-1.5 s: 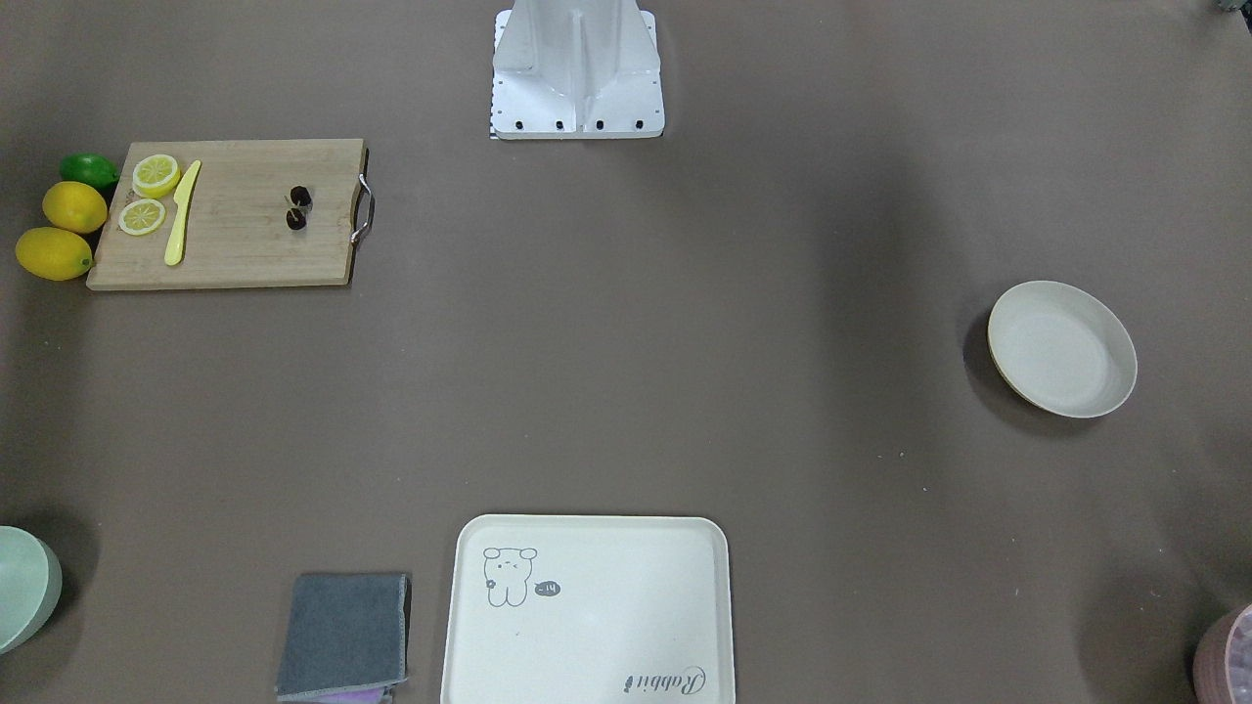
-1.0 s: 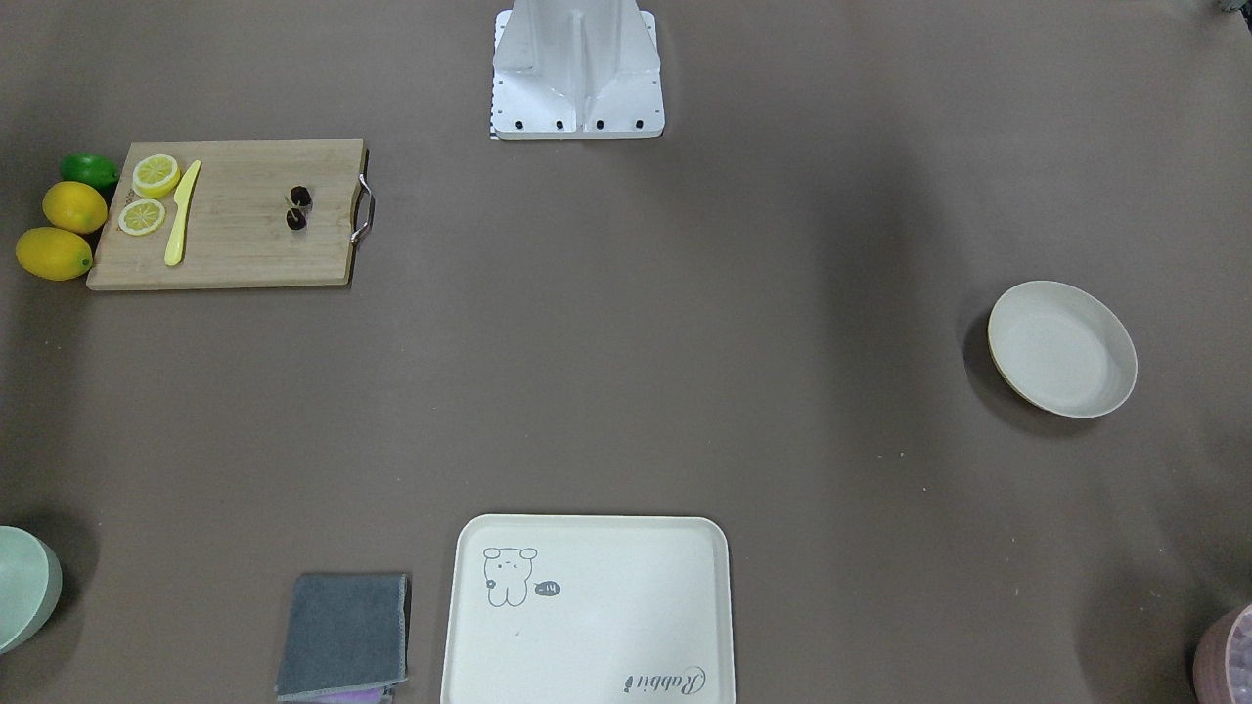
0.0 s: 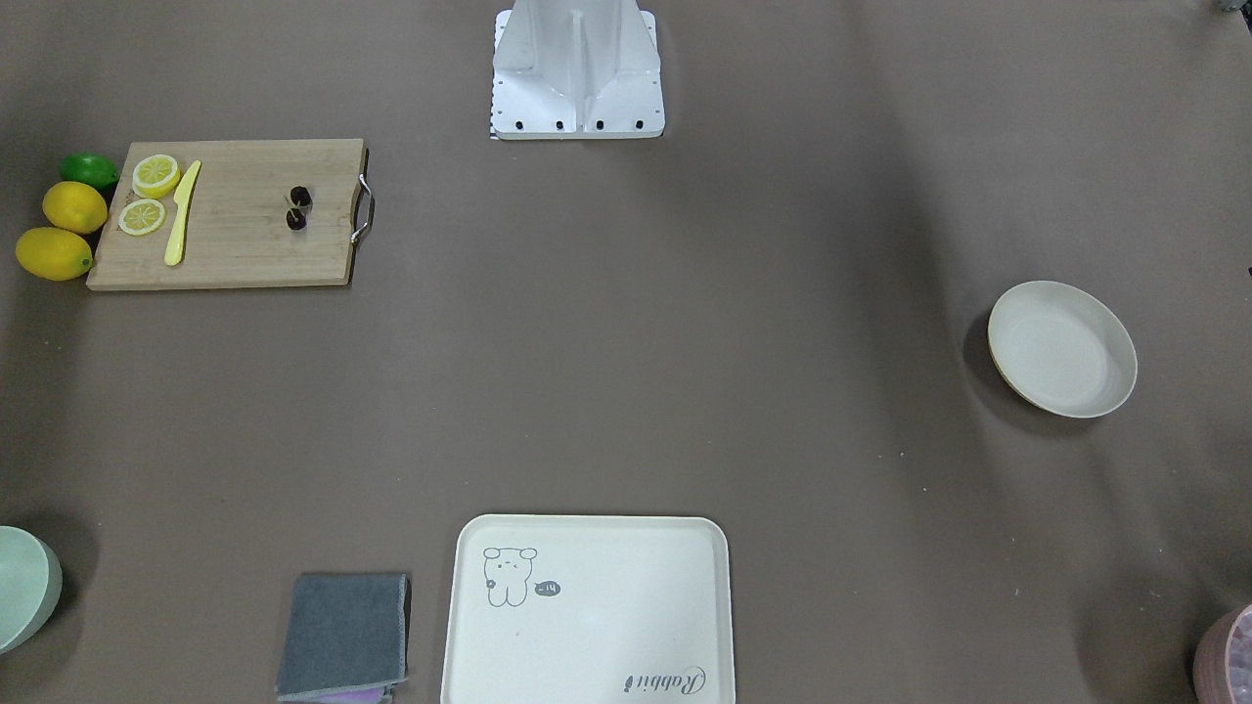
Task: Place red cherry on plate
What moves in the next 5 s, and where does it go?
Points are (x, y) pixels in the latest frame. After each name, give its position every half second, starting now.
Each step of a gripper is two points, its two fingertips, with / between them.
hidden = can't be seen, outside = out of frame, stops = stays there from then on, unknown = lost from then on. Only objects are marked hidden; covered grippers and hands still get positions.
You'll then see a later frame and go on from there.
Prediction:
round white plate: (1062, 348) (1062, 348) (1062, 348) (1061, 349) (1058, 349) (1054, 348) (1043, 337) (1031, 327) (805, 335) (673, 344) (627, 354)
robot's left gripper: outside (1242, 339)/(1192, 329) (1185, 364)/(1133, 357) (1160, 369)/(1111, 362) (1134, 370)/(1108, 366) (1113, 365)/(1104, 363) (1124, 348)/(1121, 347) (1109, 327)/(1106, 326) (904, 334)/(900, 334) (699, 321)/(695, 321) (659, 339)/(656, 338)

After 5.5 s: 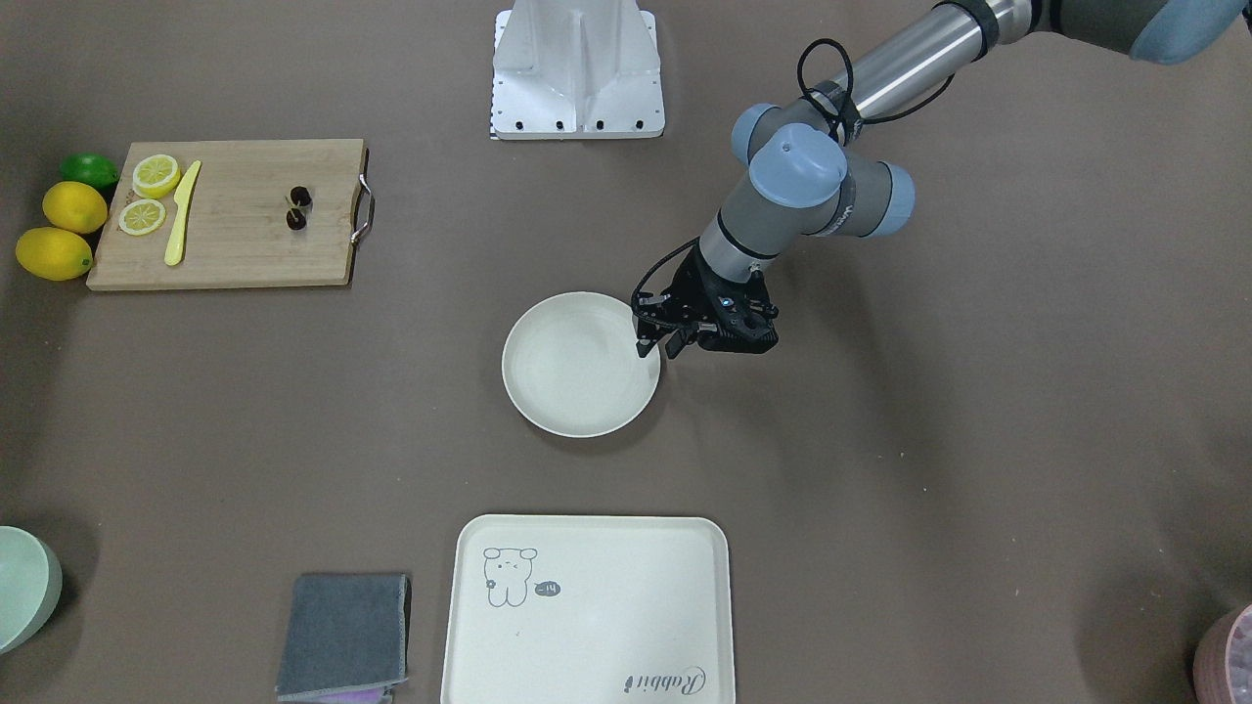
pair of dark red cherries: (297, 207) (297, 207) (297, 207) (297, 207) (297, 207) (297, 207) (297, 207) (297, 207) (294, 207) (260, 209) (227, 211)
robot's left gripper: (669, 352)/(647, 351) (737, 343)/(677, 342) (932, 335)/(871, 330) (1124, 323)/(1065, 311) (1198, 318)/(1142, 307) (1208, 313)/(1152, 302) (1211, 302)/(1155, 291) (1208, 295)/(1153, 283) (1204, 299)/(1148, 287) (1196, 306)/(1139, 293) (1192, 311)/(1134, 297)
robot's right gripper: outside outside outside (27, 191)/outside (257, 181)/(175, 188) (347, 172)/(277, 174) (324, 186)/(255, 186) (316, 202)/(254, 202) (304, 208)/(270, 208) (286, 210)/(284, 210) (246, 208)/(244, 208)

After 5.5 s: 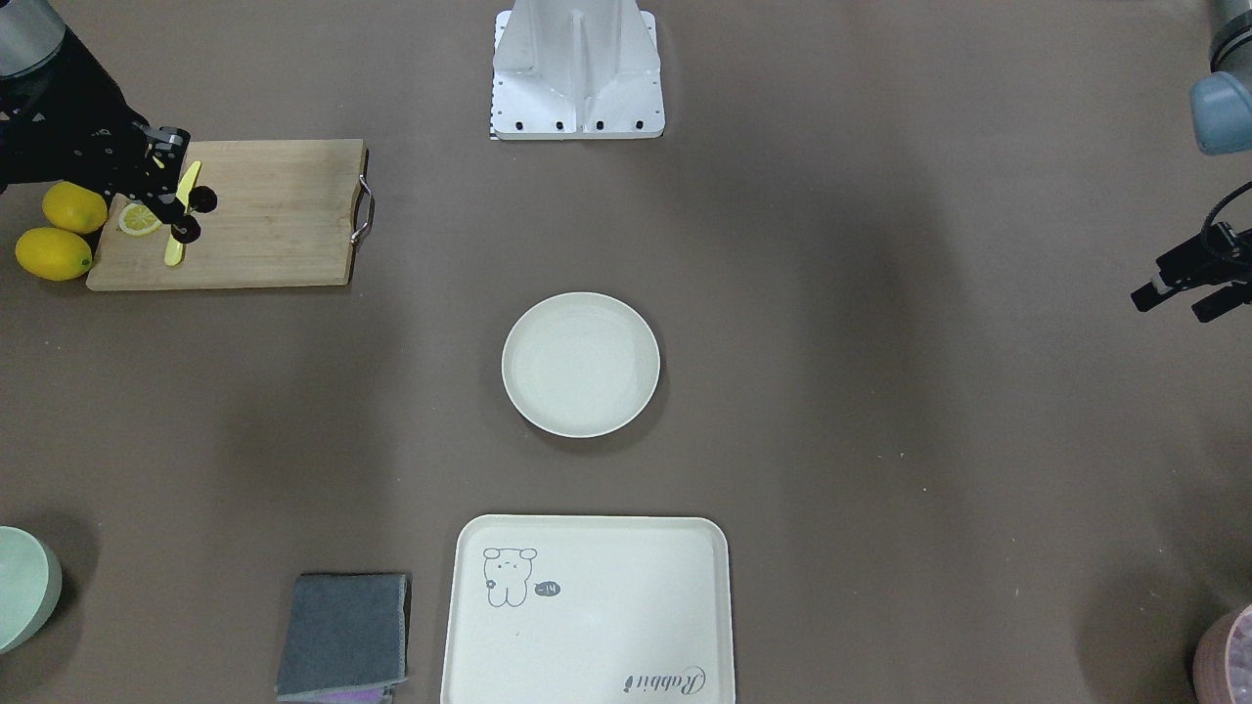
pair of dark red cherries: (194, 213) (346, 249) (479, 289) (566, 337) (578, 339) stops
robot's left gripper: (1195, 316)/(1138, 304) (1203, 329)/(1145, 321) (1207, 331)/(1150, 325) (1215, 334)/(1156, 329) (1221, 337)/(1160, 333) (1221, 337)/(1160, 332) (1221, 339)/(1160, 334) (1220, 335)/(1159, 330) outside/(1204, 316) outside outside/(1243, 236)
robot's right gripper: (182, 210)/(180, 210) (302, 241)/(299, 241) (513, 295)/(510, 295) (579, 345)/(577, 345) (591, 342)/(589, 342) (584, 340)/(582, 340) (615, 328)/(573, 324) (504, 309)/(419, 307) (160, 329)/(56, 339) outside outside

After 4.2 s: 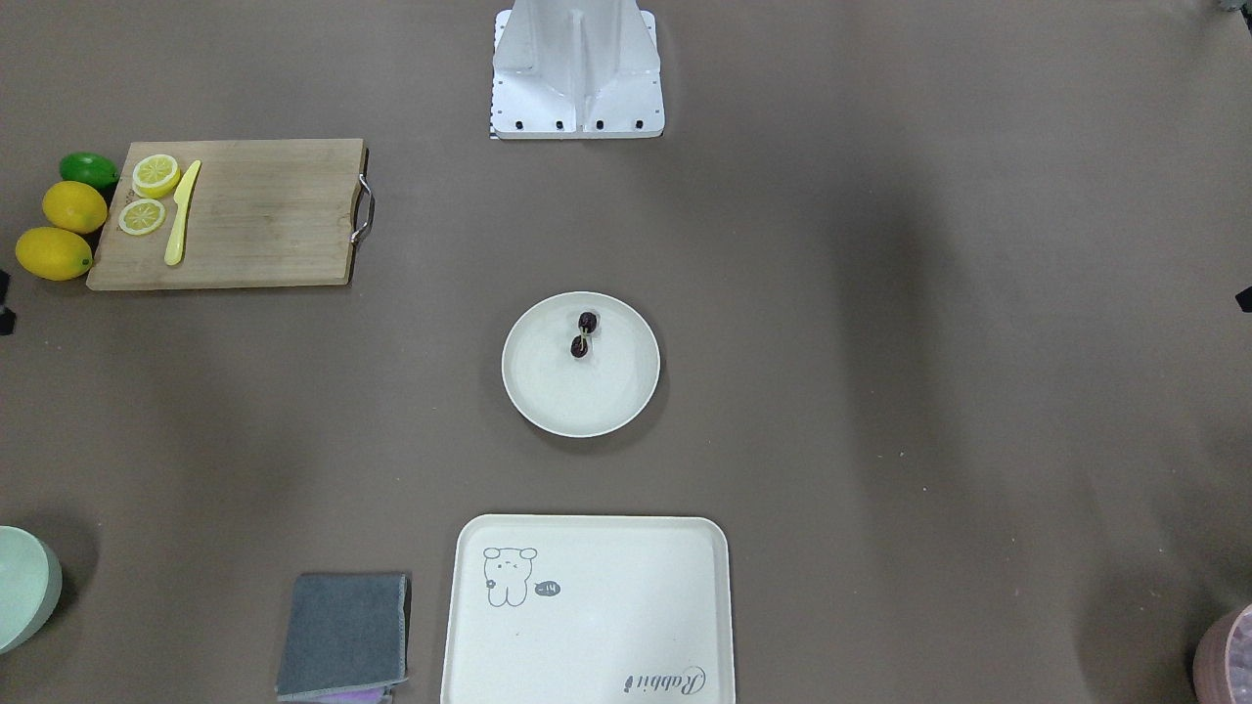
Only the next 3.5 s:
robot's left gripper: outside/(1241, 306) outside outside/(1201, 235) (1191, 249)/(1130, 251) (1194, 252)/(1128, 247) (1217, 257)/(1147, 257) (1227, 259)/(1154, 259) (1228, 259)/(1154, 258)
robot's right gripper: (10, 316)/outside outside outside outside outside outside outside outside

